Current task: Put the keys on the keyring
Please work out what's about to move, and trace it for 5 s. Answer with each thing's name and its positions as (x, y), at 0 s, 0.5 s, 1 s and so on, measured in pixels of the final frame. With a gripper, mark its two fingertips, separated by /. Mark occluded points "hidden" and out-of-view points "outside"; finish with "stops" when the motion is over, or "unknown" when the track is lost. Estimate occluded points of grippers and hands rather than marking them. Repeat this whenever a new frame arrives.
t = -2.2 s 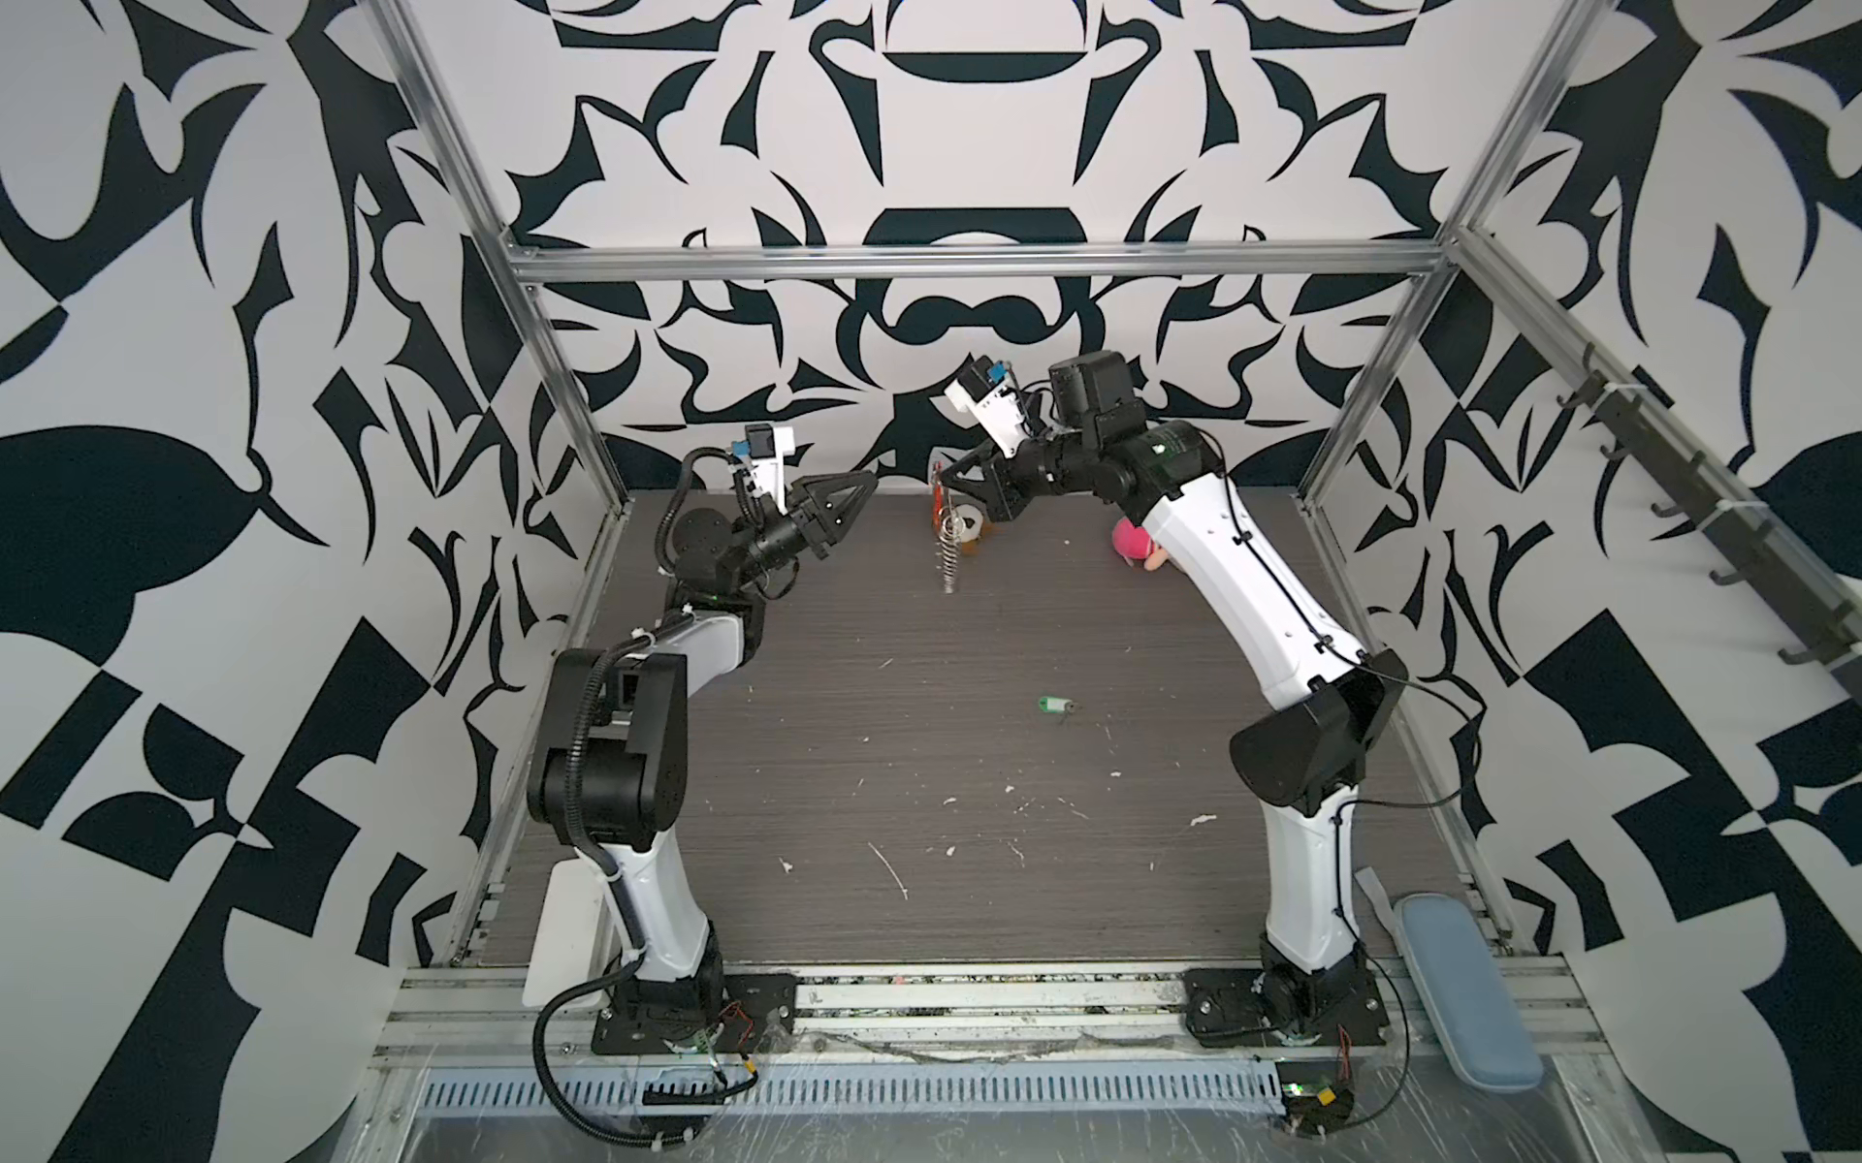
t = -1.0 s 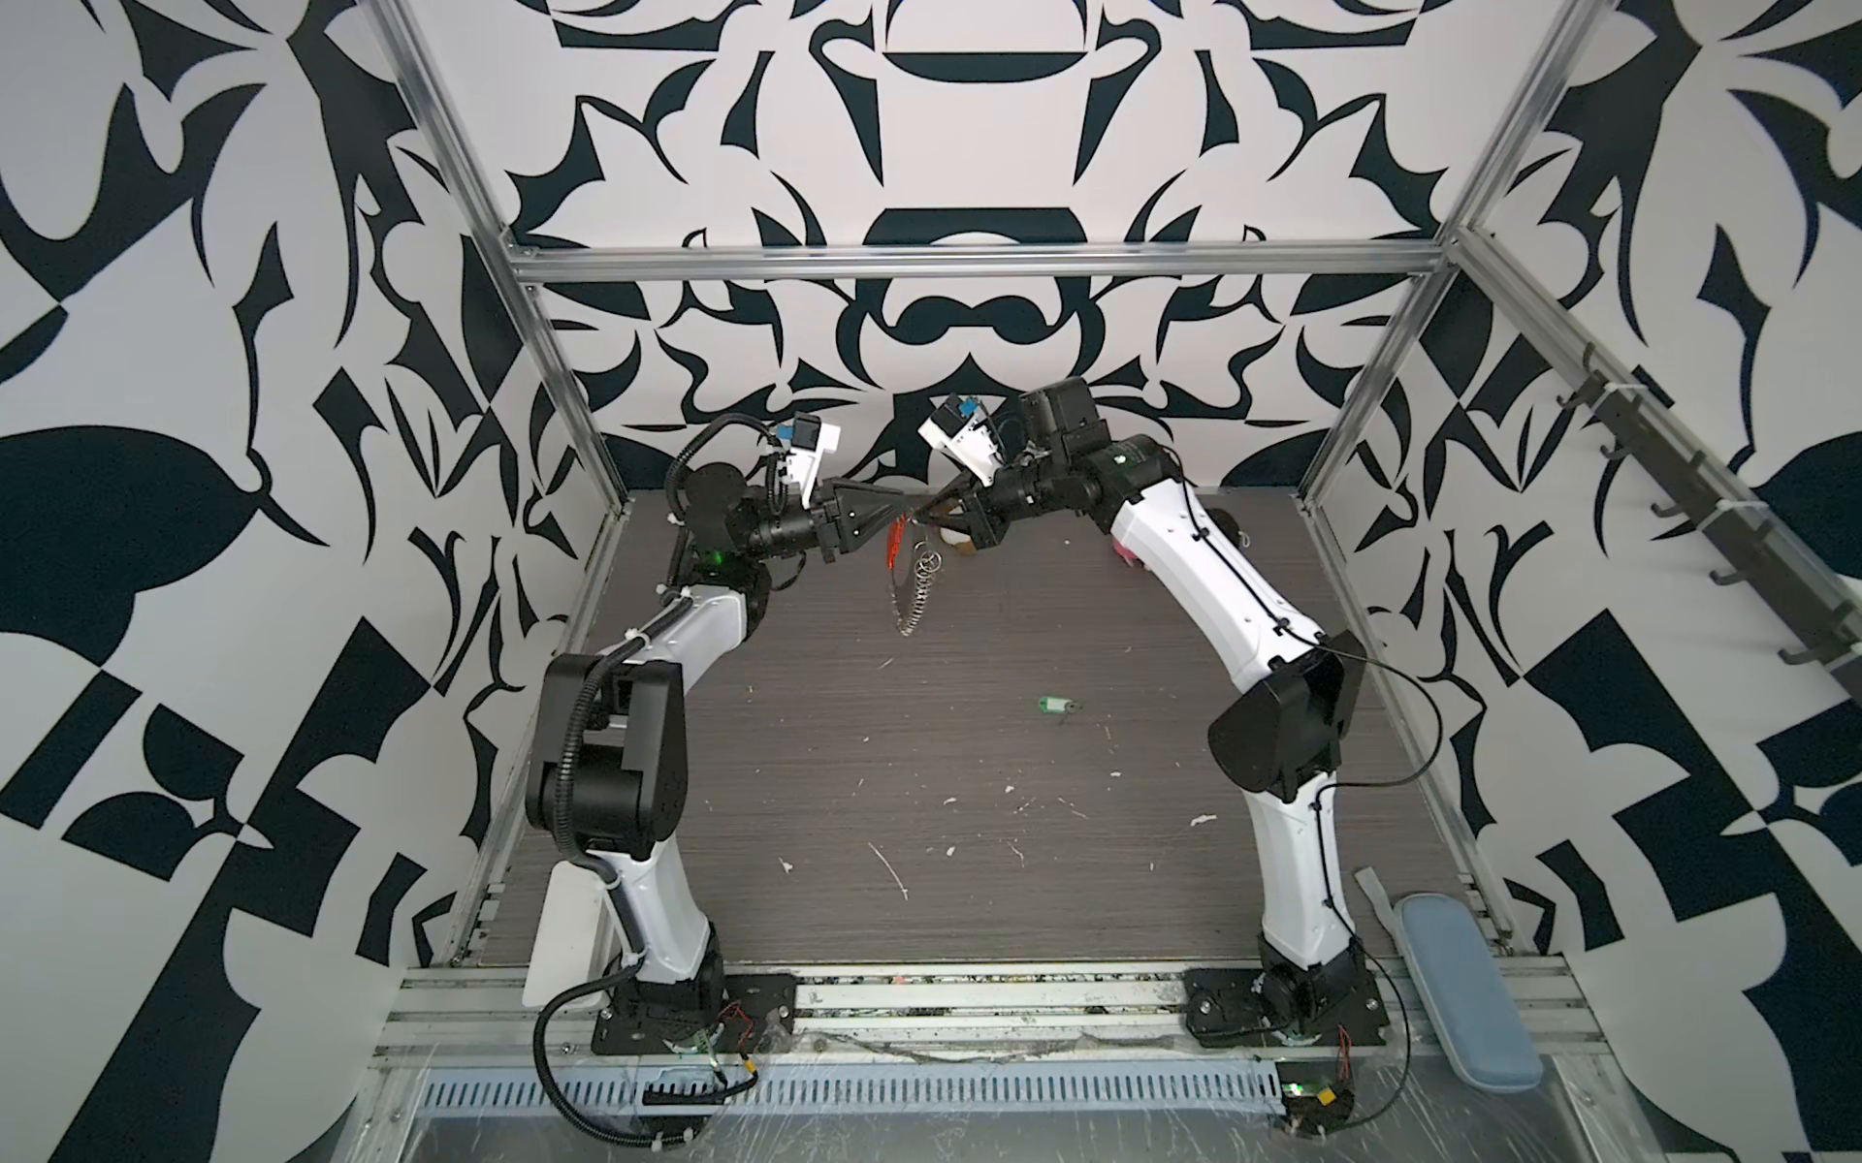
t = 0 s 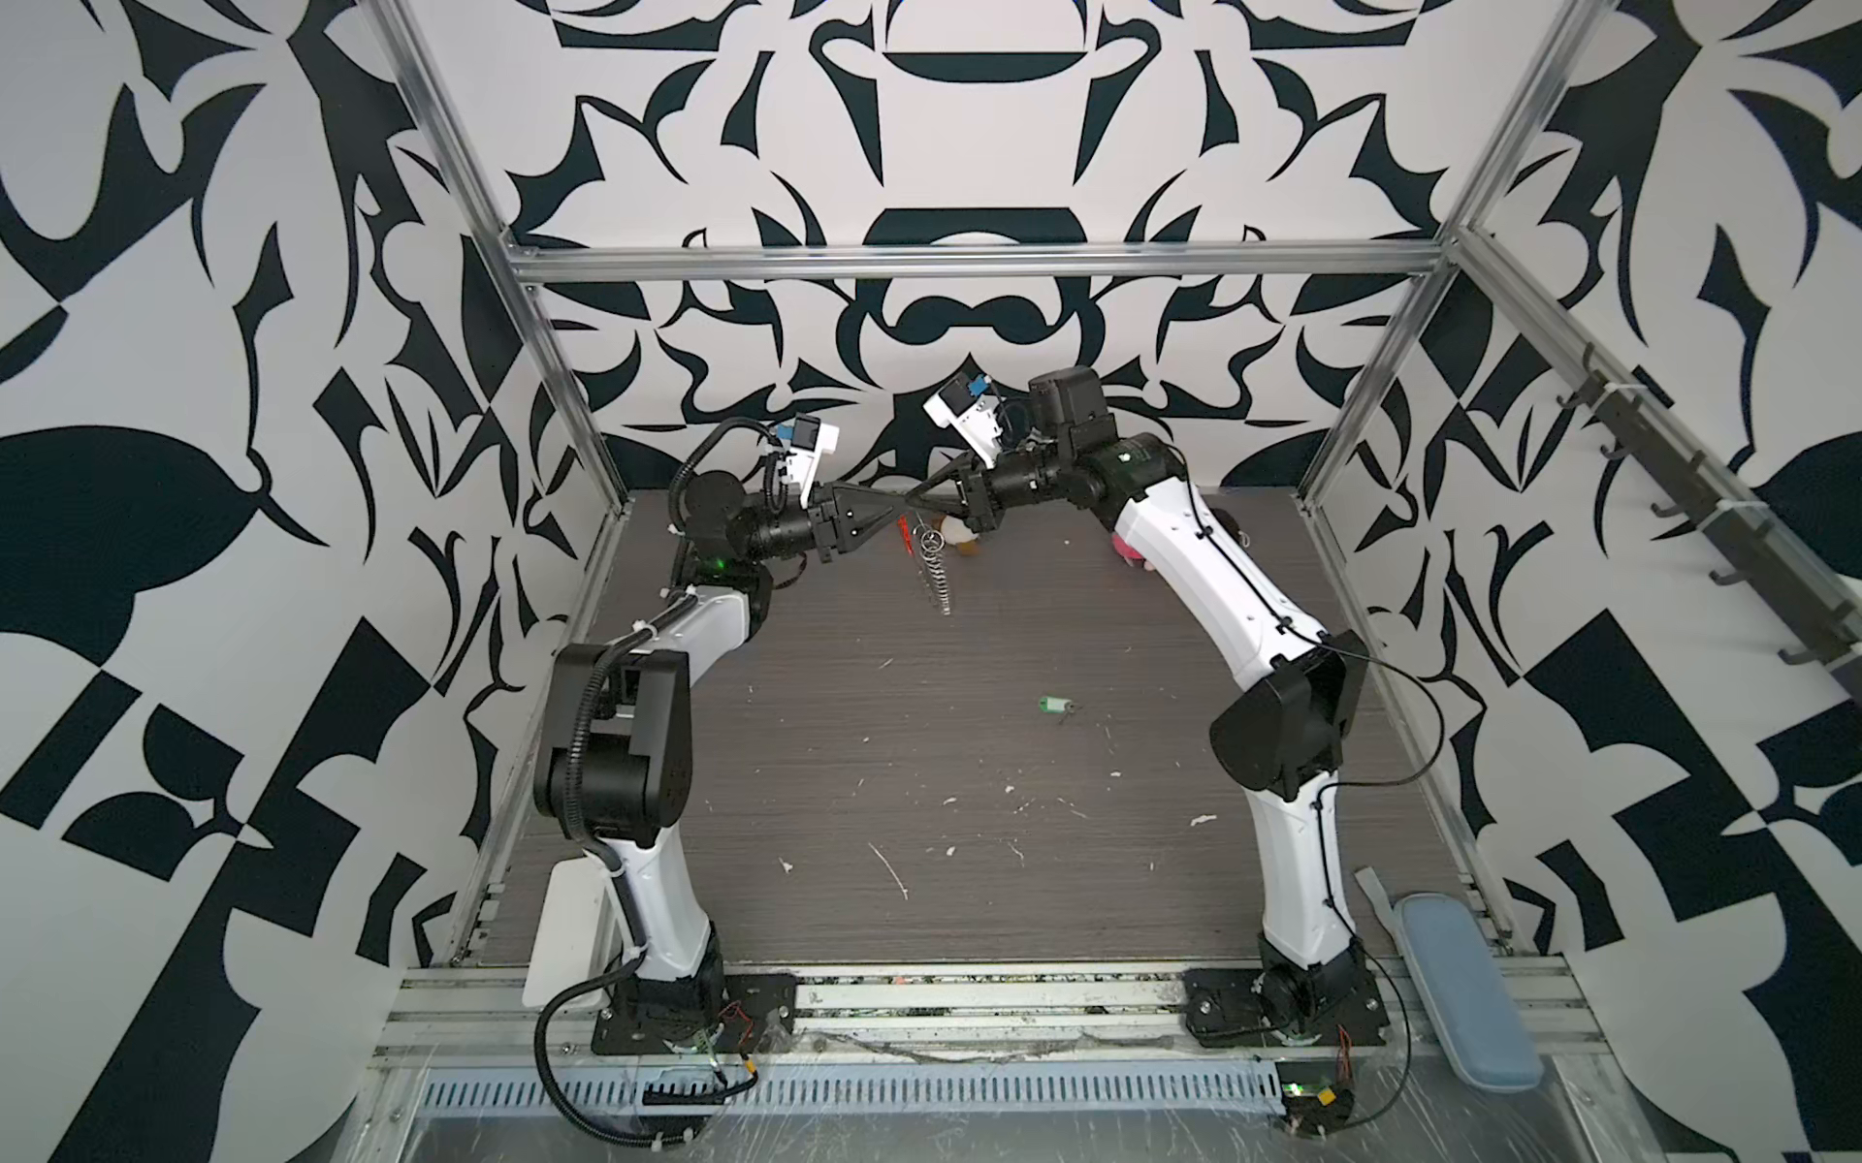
left gripper: (905, 500)/(905, 506) (902, 497)/(902, 503) (902, 493)/(902, 499) (907, 482)/(908, 487) (913, 468)/(916, 474) stops
right gripper: (908, 494)/(911, 500) (905, 491)/(908, 500) (905, 484)/(908, 495) (922, 476)/(924, 487) (946, 468)/(946, 477) (930, 477)/(933, 486) (939, 463)/(941, 472) (941, 443)/(941, 451) stops

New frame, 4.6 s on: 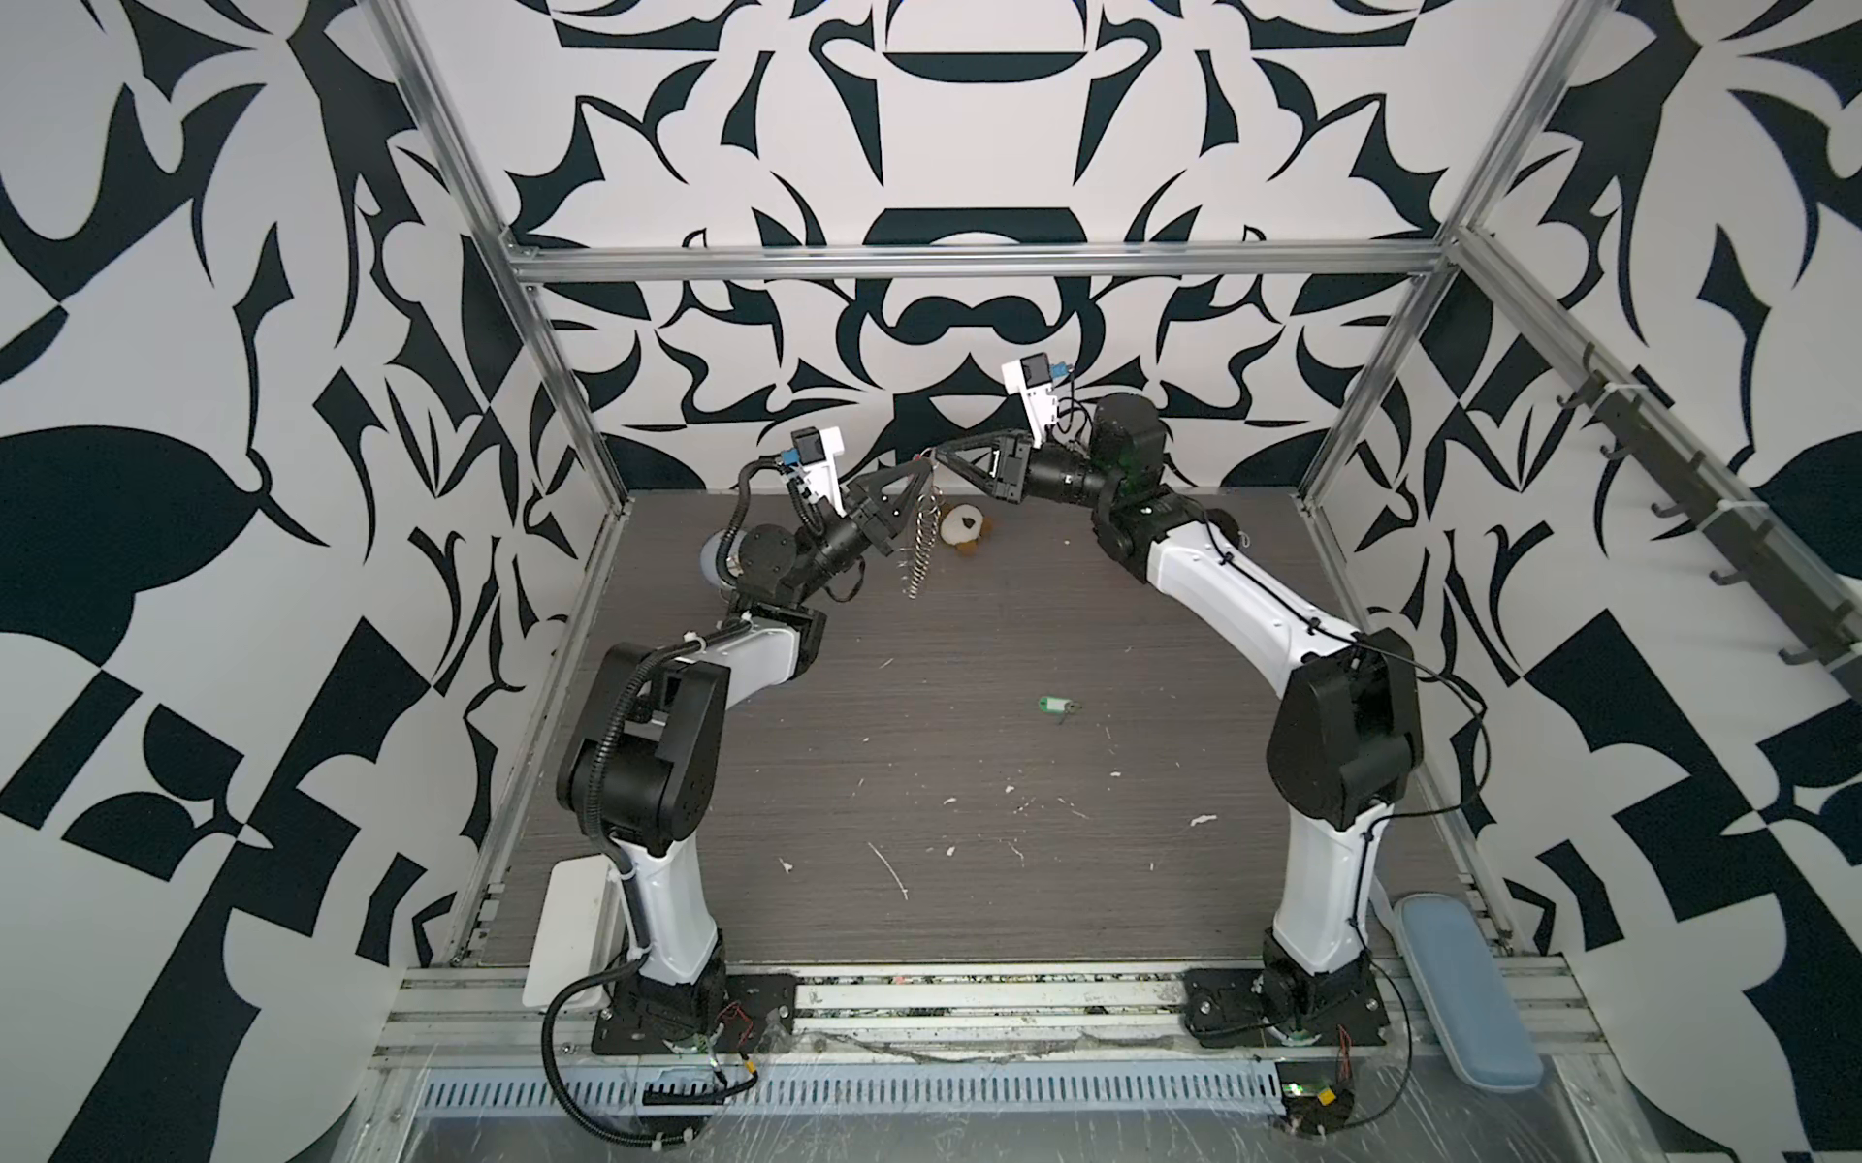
metal keyring holder with red grip: (919, 526) (923, 525) (926, 524) (934, 540) (943, 572) (939, 594) (935, 600) (930, 600) (937, 587) stops
left gripper: (925, 459)/(928, 465) (924, 458)/(926, 464) (920, 458)/(923, 464) (909, 481)/(911, 488) (912, 511)/(911, 521) (930, 516)/(929, 526) (932, 519)/(932, 527) (928, 523)/(928, 531) (899, 512)/(899, 520) (928, 518)/(928, 526) (928, 518)/(928, 526)
right gripper: (934, 448)/(934, 454) (931, 449)/(931, 455) (926, 452)/(926, 458) (926, 480)/(927, 486) (933, 523)/(936, 529) (936, 538)/(939, 544) (934, 541)/(937, 547) (934, 536)/(937, 542) stops

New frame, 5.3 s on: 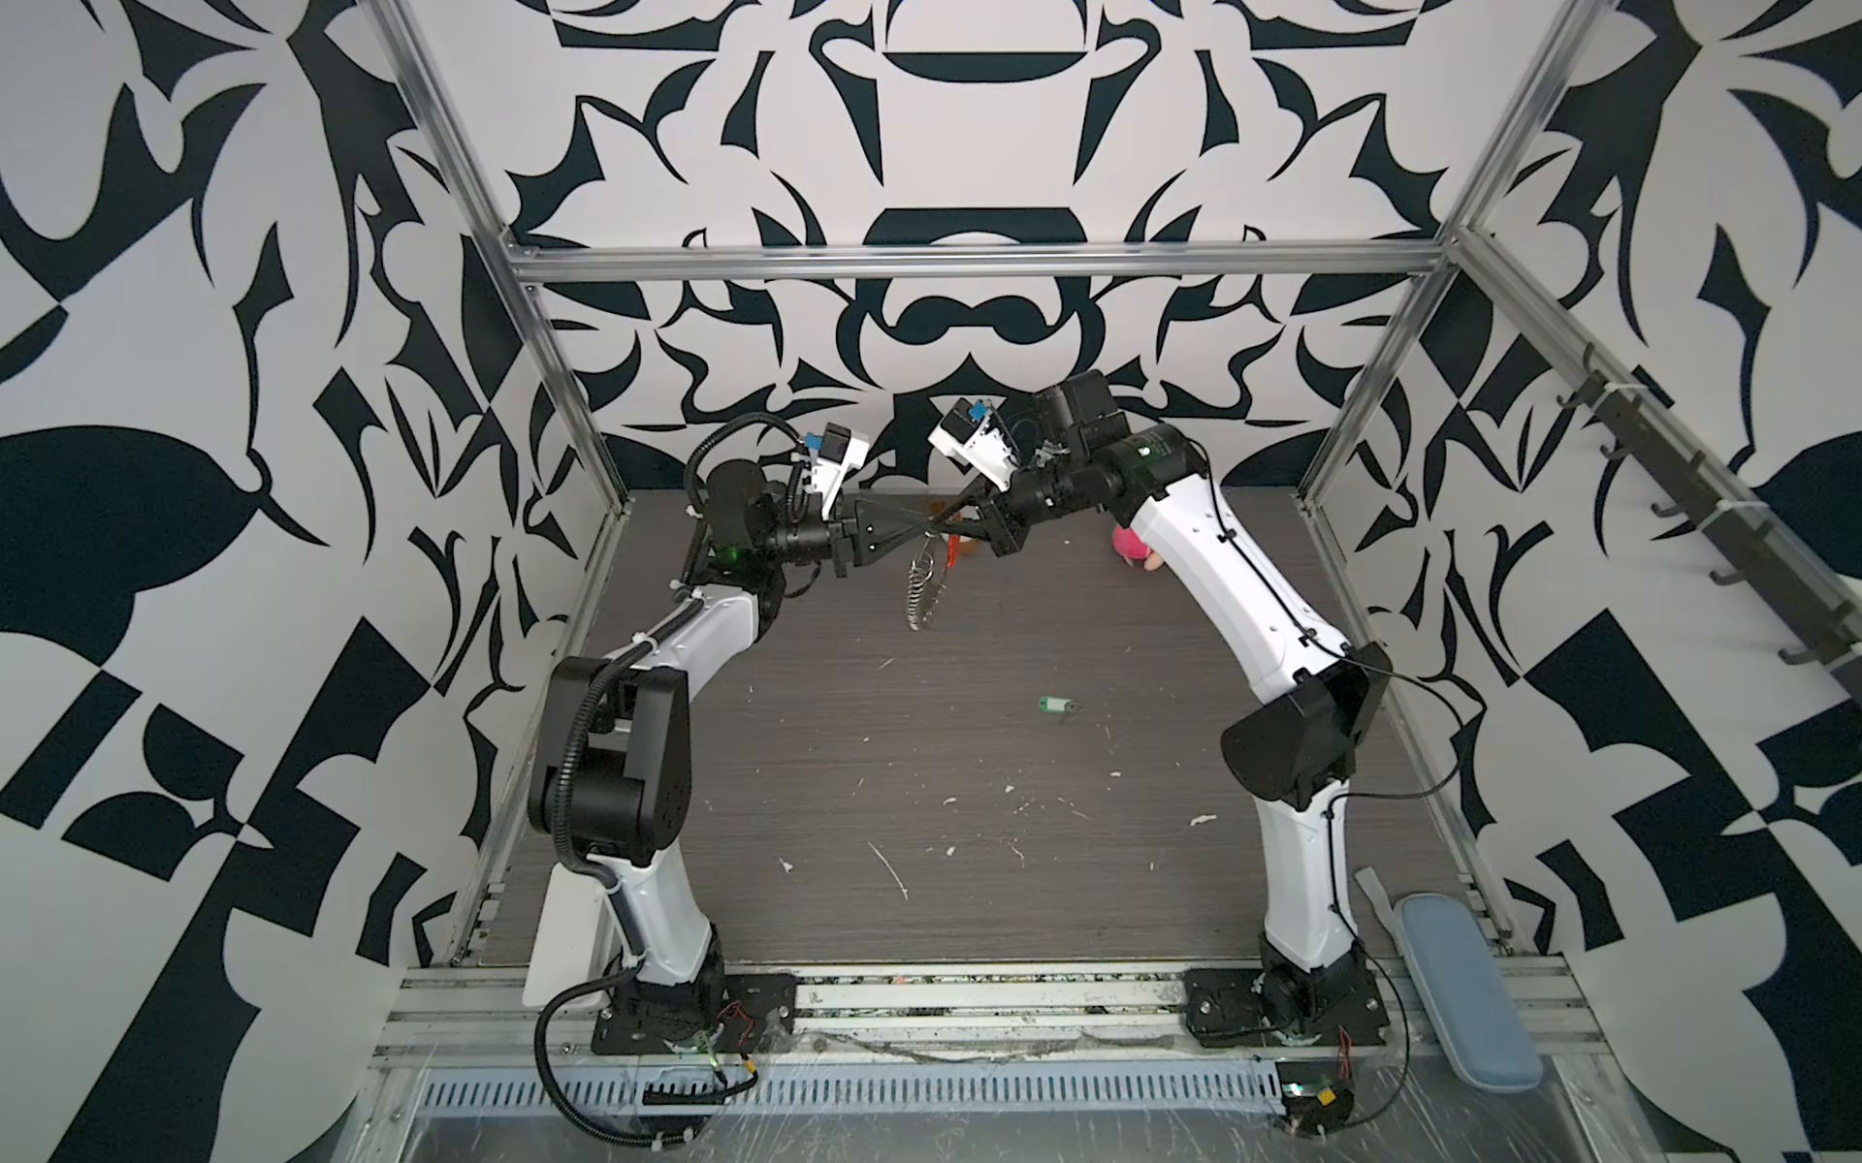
metal keyring holder with red grip: (931, 579) (928, 584) (937, 584) (933, 564) (951, 533) (950, 503) (946, 506) (937, 513) (940, 495) (938, 506) (949, 496)
left gripper: (928, 518)/(928, 526) (928, 518)/(928, 523) (928, 515)/(928, 520) (926, 506)/(926, 512) (928, 484)/(930, 492) (930, 466)/(938, 477) (933, 443)/(940, 450) stops
right gripper: (931, 523)/(934, 529) (931, 520)/(934, 526) (931, 515)/(934, 520) (937, 503)/(939, 509) (971, 472)/(971, 477) (959, 458)/(959, 466) (952, 459)/(952, 470) (962, 432)/(962, 441) stops

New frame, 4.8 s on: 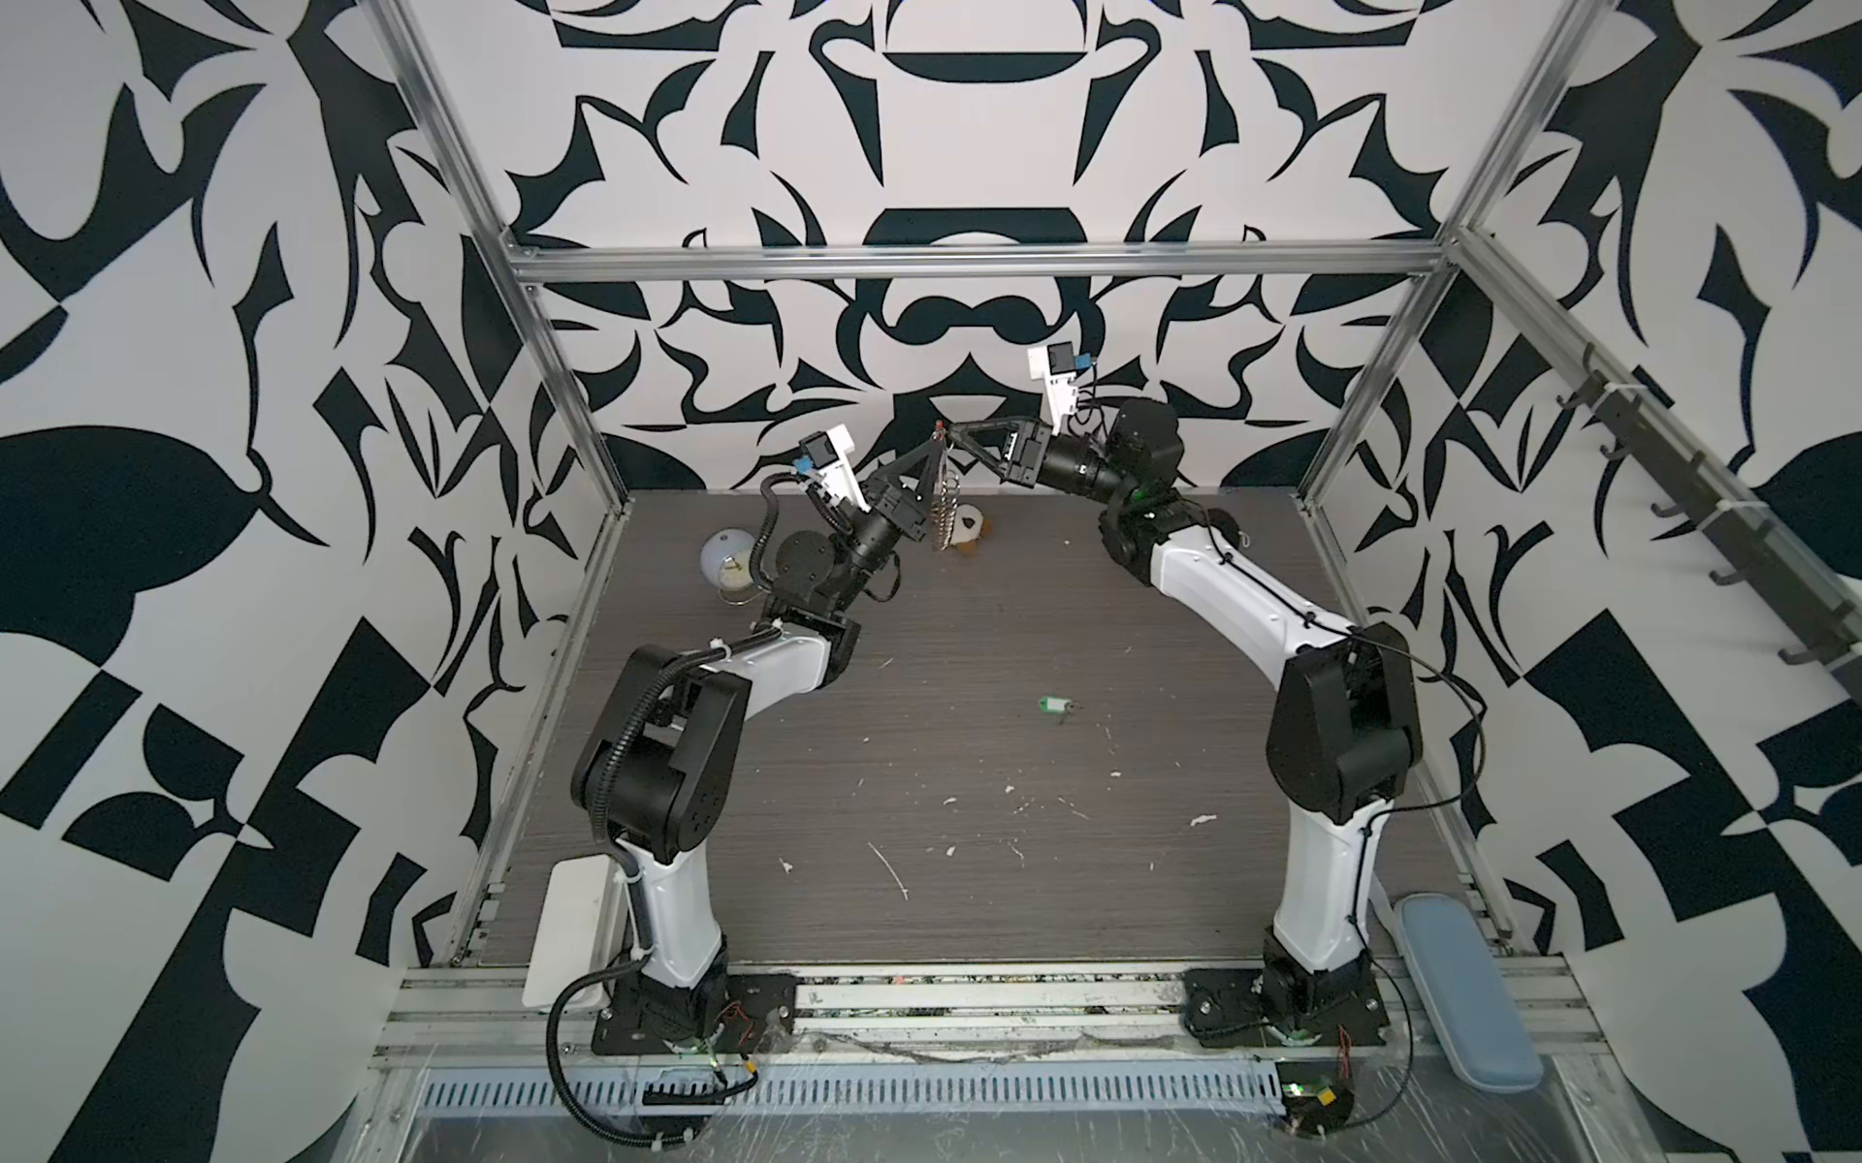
metal keyring holder with red grip: (946, 494) (957, 500) (952, 493) (943, 510) (928, 558) stops
left gripper: (940, 433)/(946, 439) (937, 430)/(943, 436) (935, 428)/(941, 434) (932, 451)/(938, 457) (908, 495)/(911, 503) (918, 508)/(921, 516) stops
right gripper: (949, 427)/(949, 436) (949, 433)/(949, 442) (949, 435)/(949, 444) (949, 452)/(949, 460) (934, 501)/(937, 508) stops

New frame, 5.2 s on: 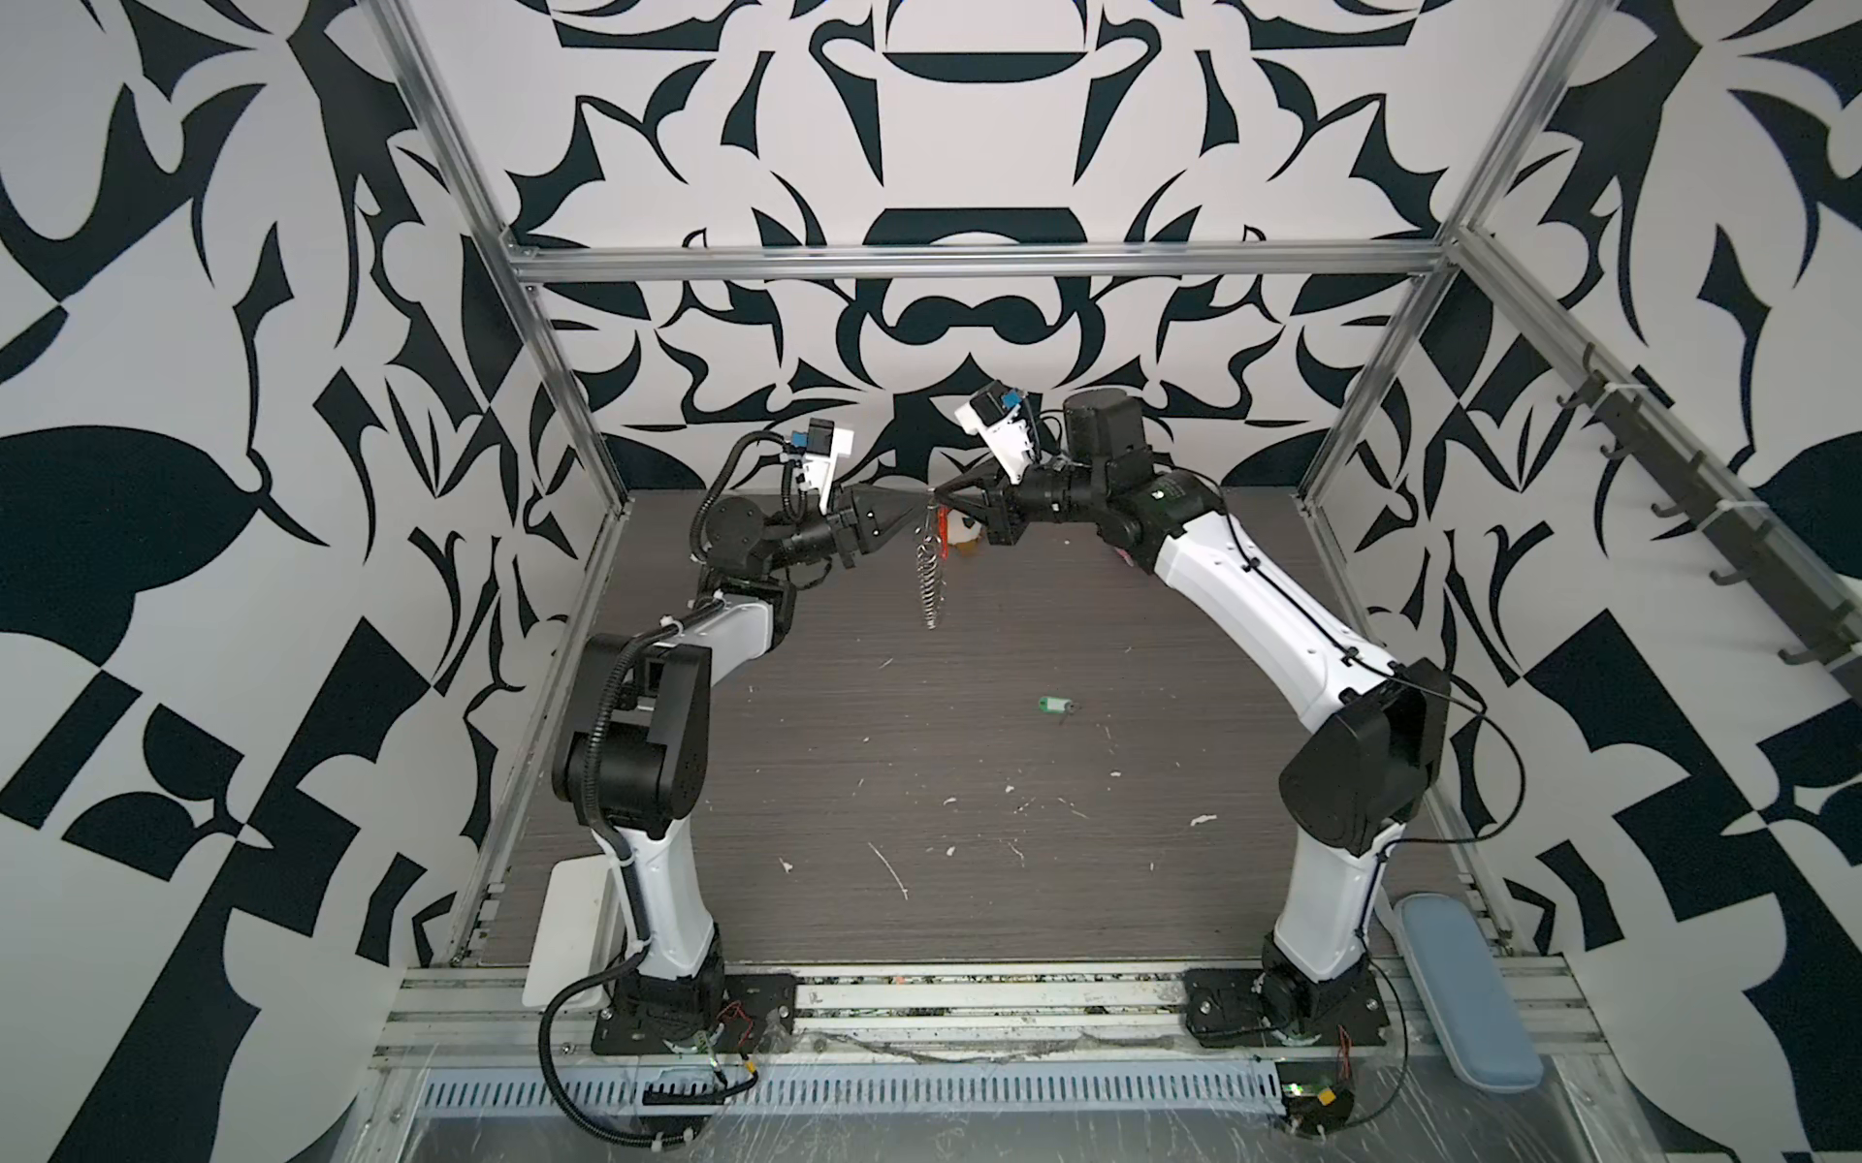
metal keyring holder with red grip: (934, 564) (925, 535) (934, 555) (924, 592) (904, 590) (899, 578) (906, 586) (901, 568) (909, 570) stops
left gripper: (925, 500)/(928, 506) (913, 480)/(916, 486) (922, 497)/(925, 503) (913, 536)/(913, 542) (892, 539)/(892, 545) (889, 534)/(889, 540) (893, 528)/(893, 534) (894, 523)/(894, 529) (900, 520)/(900, 526) stops
right gripper: (934, 488)/(937, 497) (960, 474)/(963, 486) (1004, 532)/(1007, 544) (1062, 658)/(1067, 672) (1055, 695)/(1063, 714) (1045, 694)/(1055, 716) (1038, 685)/(1060, 716) (1048, 684)/(1061, 710) (1050, 702)/(1056, 724) stops

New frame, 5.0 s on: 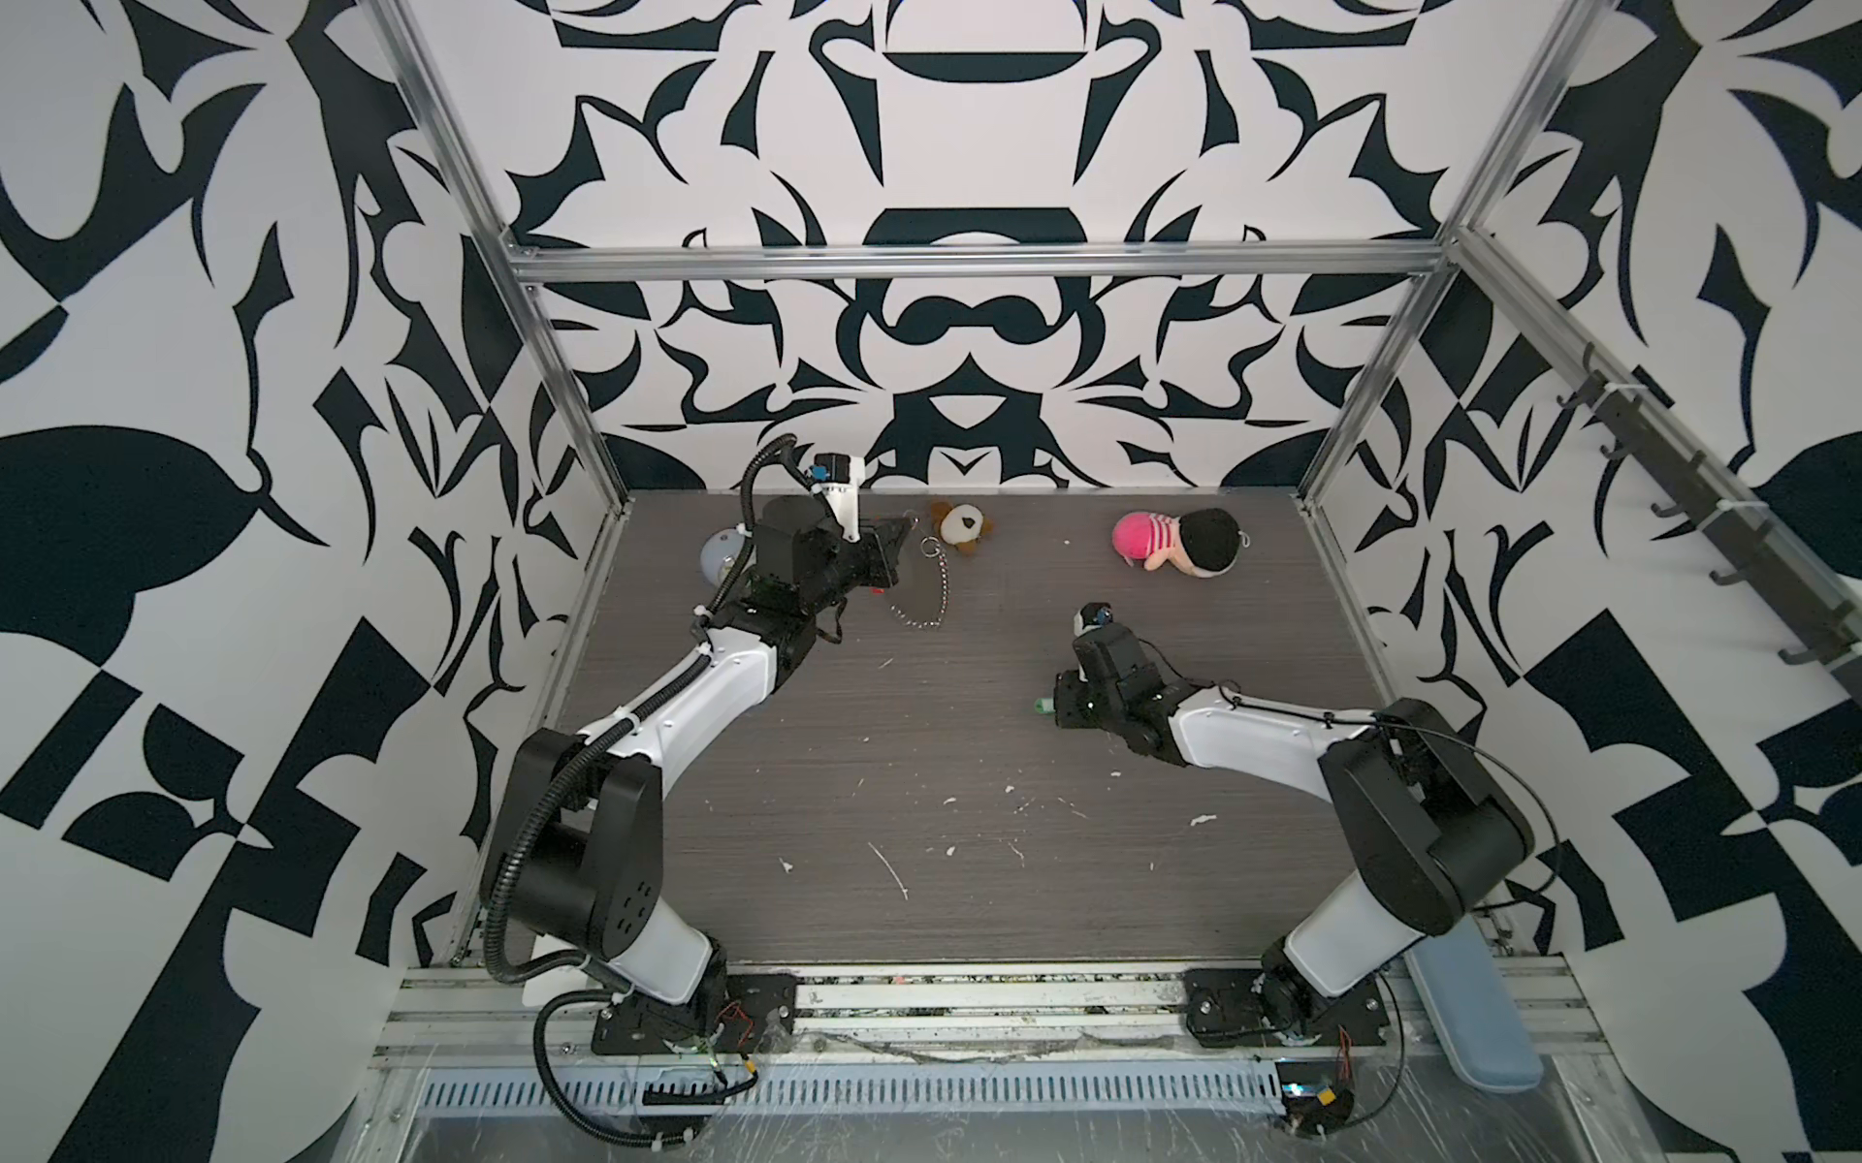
metal keyring holder with red grip: (913, 579) (913, 570) (920, 570) (925, 580) (966, 597) (989, 611) stops
key with green tag: (1050, 709) (1050, 709) (1050, 709) hidden (1015, 593) (1024, 587) (1007, 584) (1004, 582) (1003, 579) (1001, 576) (998, 564)
left gripper: (911, 518)/(911, 523) (911, 518)/(911, 523) (912, 518)/(912, 524) (928, 527)/(928, 533) (962, 537)/(962, 542) (983, 550)/(983, 555) stops
right gripper: (1053, 709)/(1059, 724) (1053, 715)/(1056, 727) (1054, 717)/(1057, 725) (1057, 688)/(1060, 697) (1033, 594)/(1033, 600) (1027, 573)/(1027, 579) (1009, 566)/(1009, 572) (1004, 560)/(1004, 566) stops

